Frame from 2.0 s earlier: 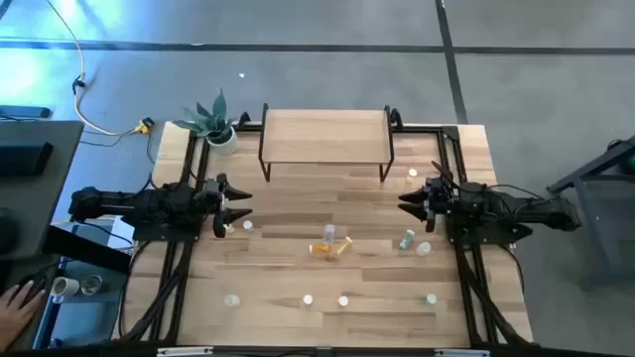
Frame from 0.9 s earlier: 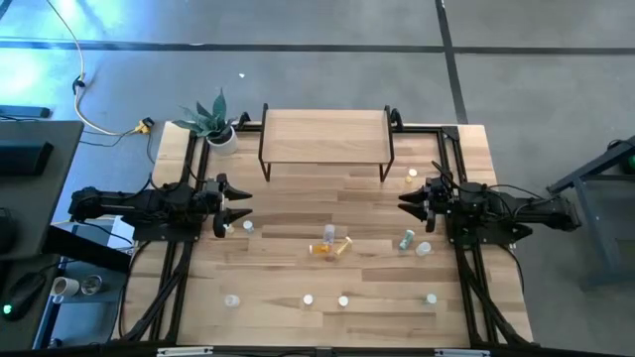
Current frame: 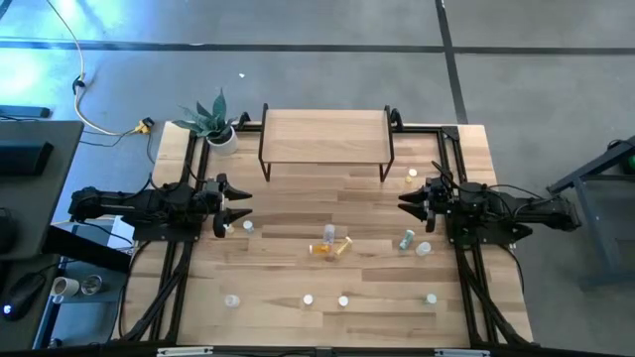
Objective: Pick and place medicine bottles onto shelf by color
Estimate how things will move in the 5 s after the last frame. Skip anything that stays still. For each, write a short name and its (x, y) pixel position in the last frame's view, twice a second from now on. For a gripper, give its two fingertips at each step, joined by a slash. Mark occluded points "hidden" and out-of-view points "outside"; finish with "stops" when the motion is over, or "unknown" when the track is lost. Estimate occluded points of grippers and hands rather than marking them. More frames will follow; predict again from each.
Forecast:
robot's left gripper: (253, 198)/(253, 211) (253, 198)/(253, 212) (253, 197)/(253, 211) (252, 193)/(253, 202) (251, 188)/(251, 195) (244, 182)/(244, 195) (247, 201)/(246, 216) (249, 209)/(249, 224) (248, 213)/(249, 227) stops

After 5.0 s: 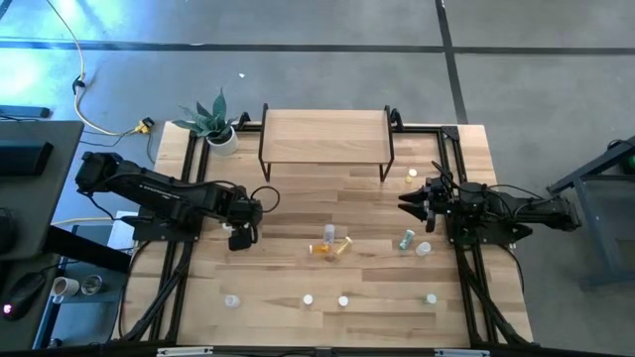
teal medicine bottle with white cap: hidden hidden hidden (263, 192) (271, 151) hidden hidden hidden hidden hidden hidden
robot's left gripper: (248, 216)/(249, 231) (248, 219)/(249, 227) (249, 221)/(250, 228) (263, 188)/(265, 195) (264, 115)/(269, 121) (273, 97)/(279, 101) (271, 106)/(277, 110) (273, 110)/(278, 115) (275, 114)/(280, 119) (276, 113)/(281, 119) (278, 105)/(287, 113)

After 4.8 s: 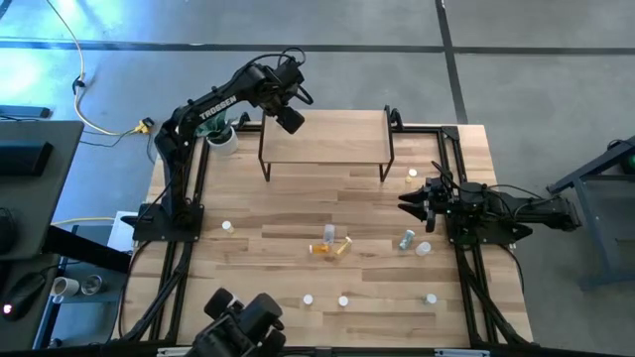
robot's left gripper: (276, 112)/(284, 119) (280, 93)/(288, 101) (276, 115)/(284, 124) (272, 147)/(279, 155) (278, 172)/(283, 179) (283, 185)/(287, 193) stops
robot's right gripper: (397, 205)/(398, 198) (397, 205)/(398, 198) (397, 205)/(398, 198) (397, 205)/(398, 198) (400, 193)/(399, 188) (417, 159)/(417, 156) (432, 146)/(435, 143) (444, 144)/(452, 144) (443, 145)/(452, 145) (437, 155)/(446, 156) (430, 153)/(439, 155)

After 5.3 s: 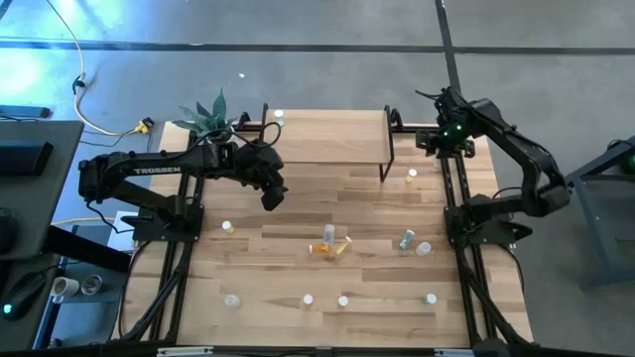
yellow medicine bottle with white cap: (411, 176) (411, 176) (411, 176) (411, 176) (411, 176) (411, 176) (412, 175) (416, 171) (415, 148) (401, 139) (373, 158)
robot's left gripper: (283, 181)/(287, 190) (283, 181)/(287, 190) (283, 181)/(287, 190) (283, 181)/(287, 190) (283, 181)/(287, 190) (283, 181)/(287, 190) (283, 181)/(287, 190) (283, 181)/(287, 190) (284, 180)/(286, 190) (299, 170)/(301, 180) (310, 170)/(311, 183)
robot's right gripper: (426, 157)/(436, 159) (422, 161)/(432, 163) (413, 164)/(424, 167) (409, 169)/(420, 170) (408, 169)/(419, 170) (409, 174)/(419, 176) (411, 176)/(417, 177) (415, 169)/(421, 170) (416, 146)/(423, 147) (404, 133)/(410, 133) (367, 151)/(371, 148)

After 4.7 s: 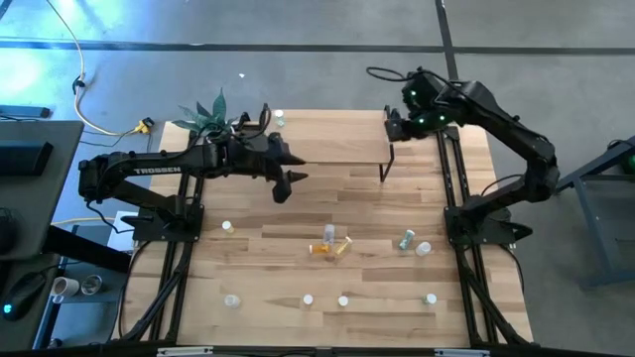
yellow medicine bottle with white cap: (394, 140) (358, 170) (332, 196) (314, 217) (310, 217) (309, 215) (309, 215) (309, 214) (314, 198) (316, 163) (310, 135)
robot's left gripper: (305, 164)/(308, 175) (311, 174)/(312, 186) (310, 190)/(308, 199) (306, 212)/(303, 221) (307, 221)/(302, 229) (308, 219)/(306, 225) (308, 220)/(306, 223) (308, 219)/(307, 222) (312, 204)/(311, 208) (316, 165)/(317, 171) (308, 134)/(312, 140)
robot's right gripper: (393, 139)/(399, 138) (356, 163)/(359, 159) (336, 202)/(337, 197) (320, 217)/(319, 211) (315, 216)/(314, 210) (314, 216)/(313, 210) (313, 216)/(313, 210) (313, 213)/(313, 204) (317, 171)/(320, 162) (320, 135)/(326, 128) (325, 106)/(330, 98)

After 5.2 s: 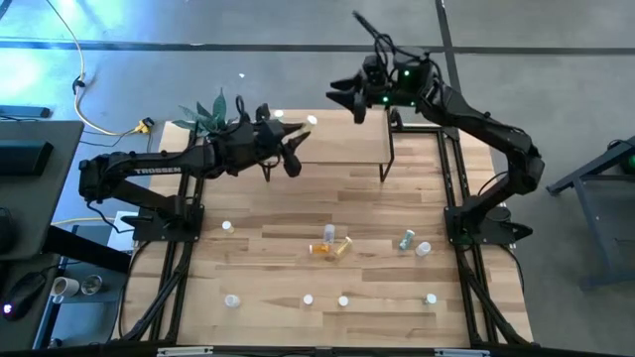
yellow medicine bottle with white cap: (308, 125) (316, 118) (317, 114) (318, 114) (318, 114) (322, 107) (329, 95) (335, 82) (338, 69) (329, 78) (314, 93)
robot's left gripper: (306, 124)/(310, 130) (317, 118)/(320, 124) (320, 114)/(323, 120) (320, 114)/(323, 120) (320, 114)/(323, 120) (319, 116)/(324, 124) (305, 108)/(314, 120) (293, 102)/(302, 113) (278, 94)/(288, 105) (274, 97)/(284, 107) (274, 110)/(284, 119)
robot's right gripper: (326, 95)/(329, 87) (323, 110)/(323, 97) (322, 113)/(322, 101) (316, 120)/(315, 107) (316, 117)/(315, 109) (316, 117)/(316, 110) (323, 100)/(324, 93) (332, 81)/(334, 75) (336, 64)/(339, 58) (324, 81)/(327, 75) (307, 90)/(309, 84)

